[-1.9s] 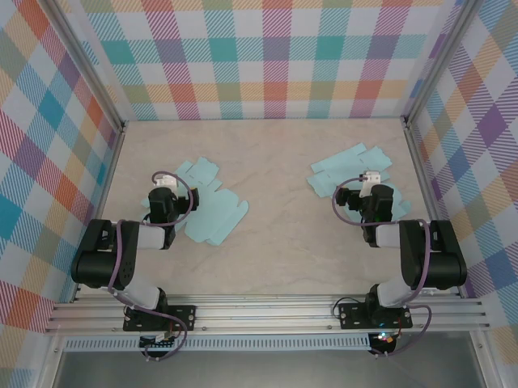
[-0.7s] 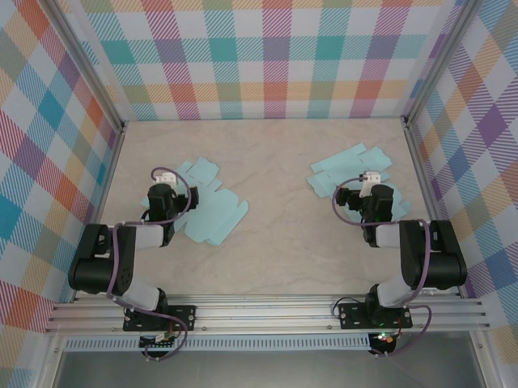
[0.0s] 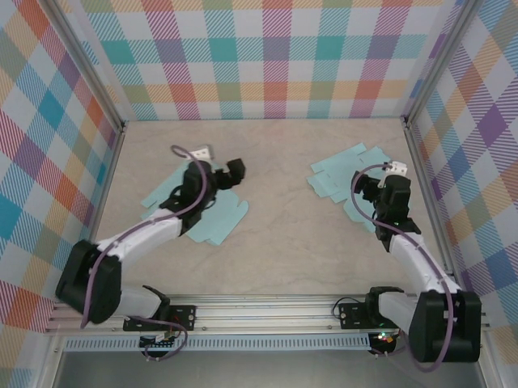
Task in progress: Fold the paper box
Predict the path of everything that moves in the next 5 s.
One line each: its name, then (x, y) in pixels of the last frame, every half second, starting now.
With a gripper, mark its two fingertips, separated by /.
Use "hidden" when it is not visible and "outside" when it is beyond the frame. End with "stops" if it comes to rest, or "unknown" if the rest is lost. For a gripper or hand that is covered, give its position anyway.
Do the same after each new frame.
light blue paper box: (359, 185) (359, 185) (359, 185) (359, 185) (350, 186) (326, 187) (304, 190) (297, 195) stops
robot's left gripper: (212, 168)/(238, 161) (284, 180)/(305, 173) (300, 187)/(313, 182) (307, 187)/(318, 183) (316, 181)/(321, 179) (308, 175)/(308, 175) (266, 164)/(266, 164) (261, 163)/(261, 163) stops
robot's right gripper: (361, 173)/(390, 181) (367, 187)/(395, 197) (370, 184)/(399, 196) (370, 184)/(399, 196) (370, 185)/(399, 197) (365, 186)/(394, 196) (340, 179)/(366, 180) (329, 176)/(351, 172) (335, 167)/(351, 163) (332, 164)/(342, 161) (330, 170)/(338, 168)

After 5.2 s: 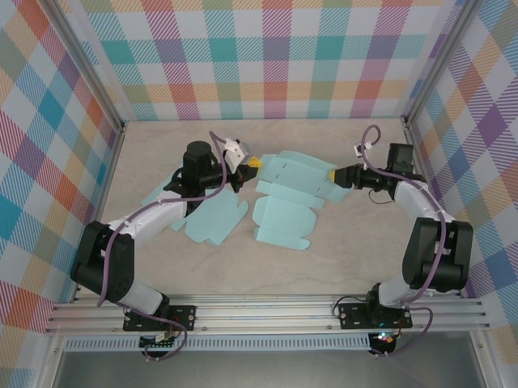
light blue paper box: (293, 197) (284, 192) (278, 191) (274, 200) (274, 200) (278, 202) (291, 203) (297, 200) (302, 197) stops
robot's left gripper: (261, 163)/(261, 163) (257, 161)/(257, 162) (233, 125)/(251, 152) (256, 123)/(263, 148) (266, 140)/(267, 155) (268, 155)/(268, 158) (272, 171)/(272, 171) (277, 172)/(277, 172) (279, 168)/(279, 168) stops
robot's right gripper: (329, 174)/(336, 172) (320, 172)/(320, 172) (310, 172)/(310, 171) (304, 176)/(305, 176) (303, 175)/(303, 175) (304, 175)/(305, 174) (312, 172)/(325, 164) (326, 164)/(341, 167) (313, 153)/(329, 157) (306, 157)/(320, 164) (306, 162)/(313, 166)

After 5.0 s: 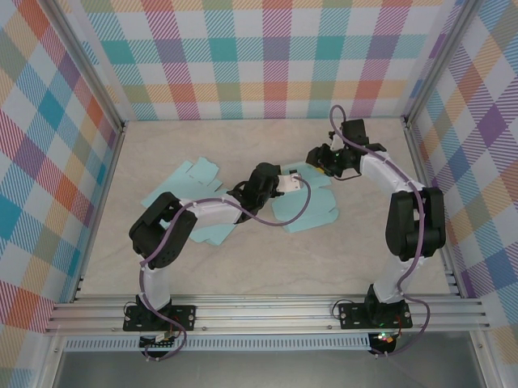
robot's right gripper: (306, 162)/(313, 167) (315, 164)/(326, 173) (330, 188)/(341, 196) (327, 189)/(337, 198) (322, 184)/(329, 189) (313, 181)/(319, 184) (313, 180)/(319, 185) (352, 167)/(359, 175) (355, 160)/(360, 167) (337, 163)/(342, 169) (331, 175)/(336, 181)

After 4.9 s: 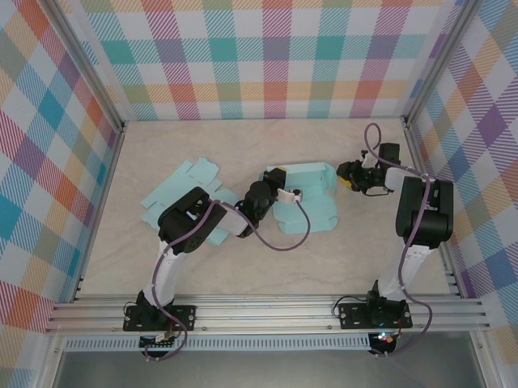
robot's right gripper: (334, 173)/(339, 179) (328, 183)/(334, 188) (318, 184)/(326, 188) (319, 182)/(327, 185) (316, 180)/(329, 183) (325, 183)/(341, 186) (344, 172)/(355, 177) (327, 174)/(339, 177) (322, 175)/(334, 178) (320, 174)/(331, 177) (316, 171)/(327, 173)

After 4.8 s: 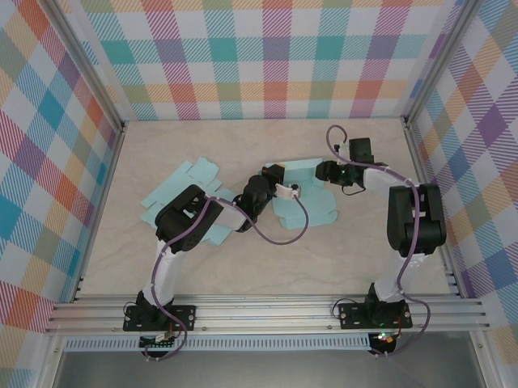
light blue paper box: (300, 192) (301, 192) (302, 191) (305, 192) (308, 193) (309, 196) (308, 199) (308, 204) (307, 205) (304, 202) (303, 202)
robot's left gripper: (284, 167)/(284, 167) (282, 166)/(282, 166) (285, 159)/(287, 166) (248, 134)/(277, 148) (238, 160)/(268, 160) (250, 164)/(278, 163) (255, 164)/(282, 162) (251, 173)/(278, 172) (239, 180)/(265, 180) (236, 175)/(262, 173) (242, 172)/(265, 168)
robot's right gripper: (318, 173)/(329, 175) (315, 173)/(325, 174) (322, 175)/(324, 175) (327, 176)/(329, 176) (333, 179)/(335, 180) (332, 181)/(334, 181) (332, 183)/(334, 183) (332, 188)/(334, 188) (331, 187)/(333, 187) (327, 184)/(329, 184) (327, 185)/(329, 185)

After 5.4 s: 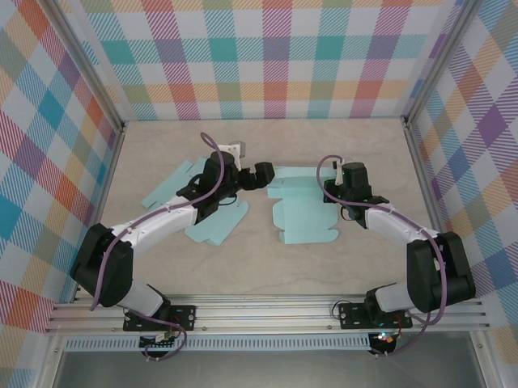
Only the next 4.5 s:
robot's left gripper: (247, 170)/(271, 168) (248, 176)/(274, 175) (264, 177)/(289, 177) (248, 182)/(275, 180) (244, 210)/(264, 206) (270, 200)/(282, 197) (279, 199)/(288, 199) (288, 188)/(296, 188) (280, 197)/(290, 197) (264, 201)/(282, 201)

